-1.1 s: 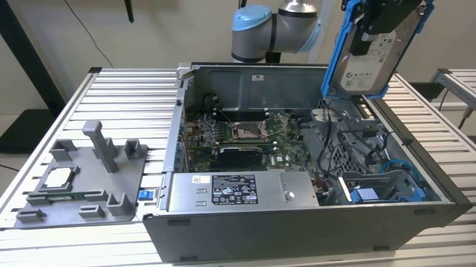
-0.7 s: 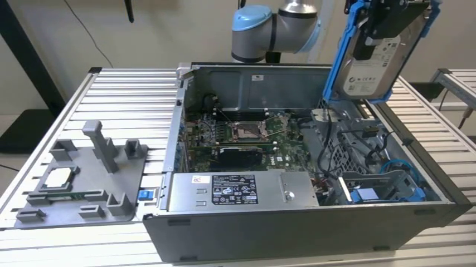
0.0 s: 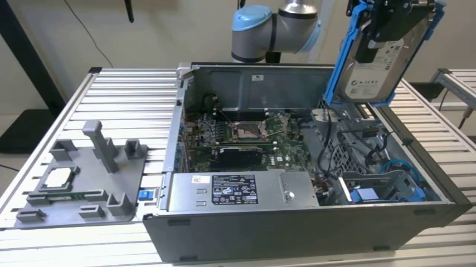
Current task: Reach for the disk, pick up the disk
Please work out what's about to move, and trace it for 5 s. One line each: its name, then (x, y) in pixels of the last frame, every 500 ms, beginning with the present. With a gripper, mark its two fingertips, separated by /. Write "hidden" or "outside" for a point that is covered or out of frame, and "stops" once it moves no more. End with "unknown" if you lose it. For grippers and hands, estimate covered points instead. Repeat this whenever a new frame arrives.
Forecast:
hard disk in blue caddy: (380, 52) (380, 52) (380, 52) (380, 52) (380, 52) (383, 54) (390, 58) (396, 67) (402, 76) (408, 86) (409, 97)
gripper: (362, 58)/(362, 58) (362, 58)/(362, 58) (362, 58)/(362, 58) (362, 58)/(362, 58) (362, 58)/(362, 58) (364, 60)/(364, 60) (369, 65)/(369, 65) (375, 72)/(375, 72) (382, 82)/(382, 82) (387, 93)/(387, 93) (390, 104)/(390, 104)

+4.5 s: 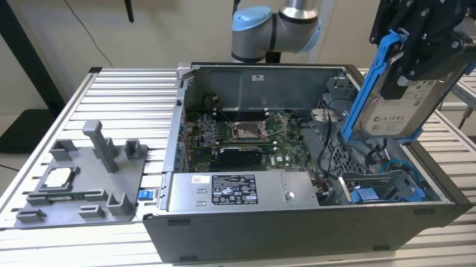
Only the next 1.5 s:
hard disk in blue caddy: (408, 86) (409, 97) (410, 108) (410, 119)
gripper: (387, 93)/(387, 93) (390, 104)/(390, 104) (390, 114)/(390, 114) (390, 124)/(390, 124)

